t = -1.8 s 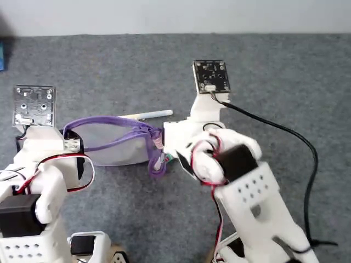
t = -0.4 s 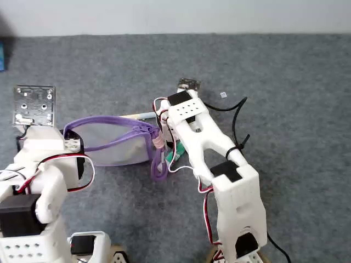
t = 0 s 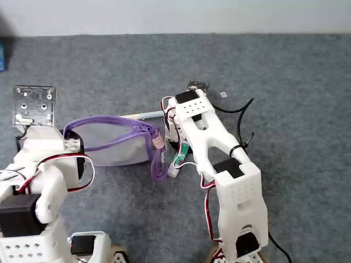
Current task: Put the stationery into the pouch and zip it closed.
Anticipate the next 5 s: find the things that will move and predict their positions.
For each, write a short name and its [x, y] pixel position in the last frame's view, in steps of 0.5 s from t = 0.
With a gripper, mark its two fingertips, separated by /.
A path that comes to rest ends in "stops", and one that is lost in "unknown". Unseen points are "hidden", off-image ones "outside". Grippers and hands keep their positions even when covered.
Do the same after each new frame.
green and white glue stick: [182, 153] [185, 140] [181, 112] [144, 118] [107, 124] hidden hidden hidden hidden hidden hidden
right gripper: [175, 146]/[190, 150] [178, 130]/[194, 132] [173, 94]/[194, 91] [133, 108]/[151, 99] [93, 121]/[107, 106] [90, 116]/[99, 107] [135, 91]/[138, 85] [162, 93]/[169, 91] [161, 110]/[170, 103] [158, 118]/[165, 108] [157, 122]/[164, 111]

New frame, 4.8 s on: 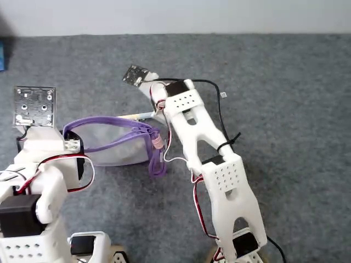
pale yellow and blue pen: [141, 116] [148, 115] [154, 113] [176, 121] [192, 136] hidden hidden hidden hidden [146, 79] [111, 79]
right gripper: [156, 122]/[163, 110] [159, 122]/[165, 113] [161, 122]/[166, 116] [183, 133]/[189, 126] [201, 156]/[208, 147] [194, 148]/[201, 140] [187, 140]/[193, 134] [173, 119]/[182, 114] [156, 90]/[169, 85] [139, 61]/[156, 57] [101, 57]/[116, 52]

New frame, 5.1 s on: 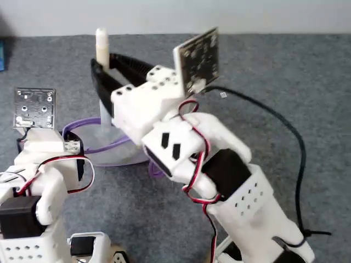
pale yellow and blue pen: [104, 82] [105, 97] [107, 109] [110, 114] hidden hidden hidden hidden hidden hidden hidden
left gripper: [64, 135]/[68, 131] [64, 134]/[68, 130] [64, 134]/[68, 130] [64, 134]/[68, 131] [64, 135]/[68, 131] [64, 135]/[69, 131] [64, 135]/[69, 131] [64, 135]/[69, 131] [64, 135]/[69, 131] [64, 135]/[69, 131] [71, 135]/[81, 134]
right gripper: [93, 60]/[108, 55] [94, 78]/[107, 73] [97, 93]/[109, 88] [94, 105]/[107, 98] [96, 119]/[108, 110] [122, 131]/[135, 123] [148, 144]/[162, 136] [154, 150]/[168, 140] [149, 147]/[163, 137] [148, 144]/[159, 136] [154, 136]/[163, 128]

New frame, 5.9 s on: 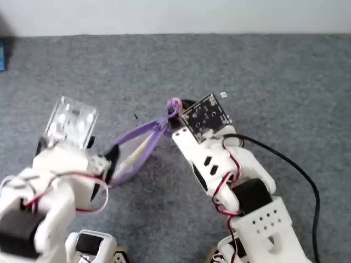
green and white glue stick: hidden hidden hidden hidden hidden hidden hidden hidden hidden [133, 138] [129, 127]
pale yellow and blue pen: [135, 156] hidden hidden hidden hidden hidden hidden hidden [146, 163] [142, 138] [139, 128]
mesh pouch with purple zipper: [135, 153] [131, 150] [126, 147] [126, 143] [132, 136] [137, 129] [130, 138] [132, 151] [142, 155] [138, 128] [130, 108]
left gripper: [93, 137]/[117, 145] [90, 137]/[113, 143] [86, 137]/[109, 141] [88, 139]/[110, 142] [97, 142]/[118, 146] [105, 145]/[127, 150] [88, 143]/[111, 148] [87, 145]/[109, 151] [100, 147]/[124, 157] [101, 145]/[125, 153] [98, 137]/[117, 141]
right gripper: [172, 111]/[181, 101] [154, 99]/[163, 89] [136, 88]/[144, 77] [125, 79]/[133, 69] [125, 76]/[132, 66] [124, 73]/[132, 64] [128, 100]/[136, 91] [133, 126]/[140, 116] [141, 122]/[148, 112] [141, 81]/[148, 70] [123, 55]/[130, 45]

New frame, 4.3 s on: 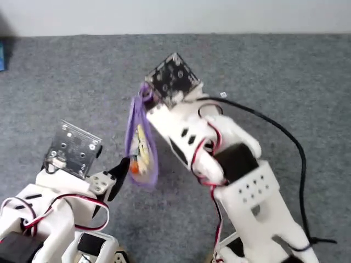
green and white glue stick: [135, 146] [131, 127] [127, 128] hidden hidden hidden hidden hidden hidden hidden hidden
pale yellow and blue pen: [143, 145] [141, 128] [137, 127] hidden hidden hidden hidden hidden hidden hidden hidden
mesh pouch with purple zipper: [141, 141] [132, 109] [127, 107] [127, 116] [123, 130] [114, 141] [114, 145] [122, 146] [129, 146] [130, 147] [132, 147]
left gripper: [101, 146]/[128, 158] [99, 142]/[121, 147] [95, 131]/[112, 133] [111, 127]/[120, 128] [108, 131]/[123, 134] [83, 134]/[114, 141] [76, 139]/[111, 150] [79, 145]/[113, 158] [82, 151]/[114, 167] [82, 147]/[115, 165] [81, 143]/[117, 163]
right gripper: [149, 94]/[156, 84] [129, 60]/[137, 50] [115, 48]/[121, 36] [111, 72]/[117, 61] [111, 100]/[118, 89] [109, 114]/[116, 103] [113, 125]/[119, 114] [119, 133]/[124, 121] [126, 142]/[129, 129] [126, 143]/[127, 129] [126, 144]/[125, 130]

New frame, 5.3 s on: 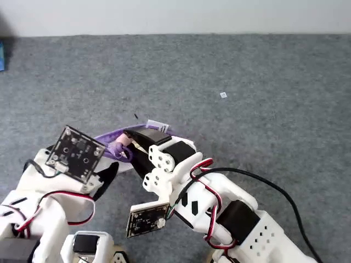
mesh pouch with purple zipper: [133, 148] [142, 144] [145, 143] [145, 142] [144, 142] [143, 142] [142, 138] [142, 134] [141, 130] [137, 144] [132, 158]
left gripper: [81, 140]/[117, 162] [94, 143]/[131, 169] [101, 151]/[123, 169] [104, 151]/[122, 166] [107, 149]/[125, 163] [110, 147]/[127, 159] [112, 148]/[126, 158] [113, 148]/[124, 156] [115, 149]/[123, 155] [110, 153]/[117, 158] [104, 157]/[110, 161]
right gripper: [126, 144]/[124, 130] [131, 137]/[129, 124] [135, 131]/[133, 117] [135, 130]/[133, 116] [134, 130]/[132, 116] [133, 129]/[132, 116] [142, 119]/[142, 105] [151, 108]/[153, 94] [160, 97]/[164, 83] [178, 96]/[183, 83] [196, 95]/[202, 83]

